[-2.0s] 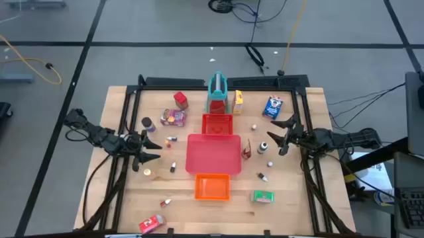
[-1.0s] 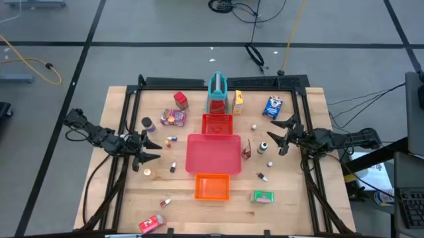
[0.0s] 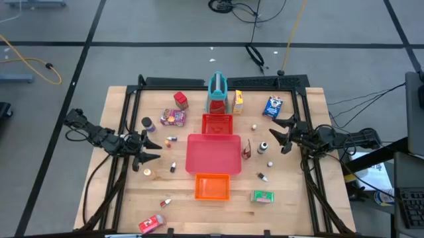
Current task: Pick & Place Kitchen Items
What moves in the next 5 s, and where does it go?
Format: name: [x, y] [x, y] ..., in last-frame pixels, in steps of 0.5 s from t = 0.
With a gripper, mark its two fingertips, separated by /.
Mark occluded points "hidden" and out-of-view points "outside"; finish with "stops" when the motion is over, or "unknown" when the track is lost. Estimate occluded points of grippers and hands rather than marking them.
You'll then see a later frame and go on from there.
small dark bottle with white cap: [262, 147] [262, 147] [262, 147] [262, 147] [262, 147] [262, 147] [262, 147] [262, 147] [262, 147] [261, 142] [255, 134]
robot's left gripper: [162, 149]/[161, 156] [162, 149]/[161, 156] [162, 144]/[161, 153] [161, 143]/[160, 152] [161, 143]/[160, 152] [161, 142]/[160, 152] [161, 142]/[160, 152] [161, 142]/[160, 152] [161, 141]/[161, 151] stops
robot's right gripper: [268, 131]/[270, 122] [269, 129]/[271, 121] [270, 128]/[272, 120] [264, 135]/[266, 127] [261, 137]/[264, 129] [260, 137]/[263, 129] [259, 142]/[262, 134] [258, 148]/[261, 140] [258, 146]/[260, 141] [258, 141]/[260, 136] [259, 127]/[261, 122]

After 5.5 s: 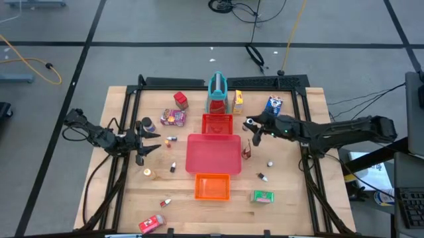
small dark bottle with white cap: [248, 125] [233, 125] [226, 125] [229, 127] [228, 128] [224, 126] stops
robot's right gripper: [243, 122]/[245, 118] [226, 122]/[228, 118] [221, 123]/[223, 119] [224, 125]/[226, 120] [223, 126]/[225, 122] [220, 127]/[223, 122] [220, 127]/[223, 120] [226, 121]/[230, 114] [241, 119]/[247, 113] [252, 124]/[256, 119] [252, 126]/[257, 122]

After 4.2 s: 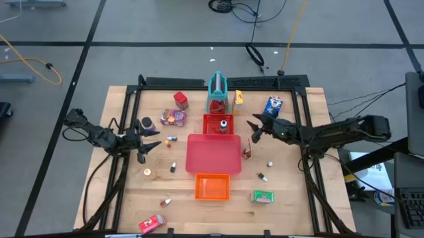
tiny brown bottle with white cap: hidden hidden [254, 128] [254, 128] [254, 128] [250, 125] [241, 121] [235, 120] [231, 121] [228, 121] [228, 122]
robot's right gripper: [247, 121]/[252, 115] [252, 125]/[256, 120] [253, 126]/[257, 122] [251, 126]/[255, 122] [252, 125]/[253, 124] [249, 123]/[250, 121] [238, 117]/[239, 116] [233, 117]/[234, 115] [227, 117]/[228, 116] stops

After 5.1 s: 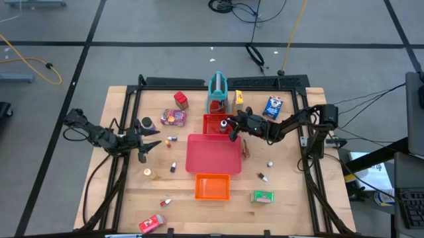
blue milk carton: [272, 107] [272, 107] [272, 107] [272, 107] [272, 107] [272, 107] [272, 107] [272, 107] [272, 107] [268, 106] [264, 106]
robot's right gripper: [225, 119]/[226, 117] [225, 120]/[227, 117] [224, 118]/[227, 115] [234, 118]/[236, 114] [248, 114]/[252, 110] [262, 115]/[265, 111] [267, 116]/[272, 111] [267, 116]/[273, 111] [268, 115]/[271, 111] [268, 112]/[268, 112] [262, 110]/[262, 110]

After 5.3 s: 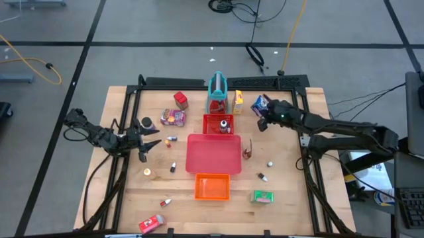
blue milk carton: [261, 106] [247, 114] [238, 125] [228, 135] [218, 143] [217, 145] [215, 146] [215, 146] [215, 146] [215, 148] [215, 150]
robot's left gripper: [160, 131]/[162, 140] [159, 128]/[161, 137] [166, 134]/[168, 143] [184, 135]/[185, 145] [201, 137]/[200, 147] [203, 133]/[202, 142] [204, 135]/[203, 145] [206, 135]/[205, 145] [208, 133]/[207, 147] [211, 137]/[209, 150] [210, 146]/[208, 153]
robot's right gripper: [259, 111]/[259, 111] [251, 118]/[251, 118] [248, 130]/[248, 130] [236, 140]/[236, 140] [227, 147]/[227, 147] [226, 149]/[226, 149] [224, 150]/[224, 150] [224, 150]/[224, 150] stops

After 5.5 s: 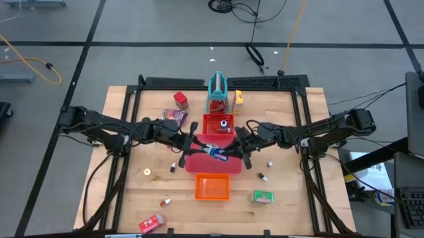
blue milk carton: [215, 152] [216, 149] [215, 145] [207, 138] [206, 138] [211, 138] [216, 139] [218, 142] stops
robot's left gripper: [209, 149]/[209, 150] [209, 149]/[209, 149] [208, 145]/[208, 145] [198, 140]/[198, 140] [201, 141]/[201, 142] [206, 141]/[206, 141] [208, 140]/[208, 141] [209, 138]/[209, 141] [209, 137]/[209, 143] stops
robot's right gripper: [221, 152]/[221, 151] [224, 150]/[223, 147] [232, 148]/[231, 145] [232, 148]/[231, 145] [231, 146]/[231, 142] [231, 146]/[231, 143] [231, 146]/[231, 143] [231, 146]/[231, 143] [231, 146]/[231, 143] [234, 125]/[236, 122] [234, 114]/[239, 109]

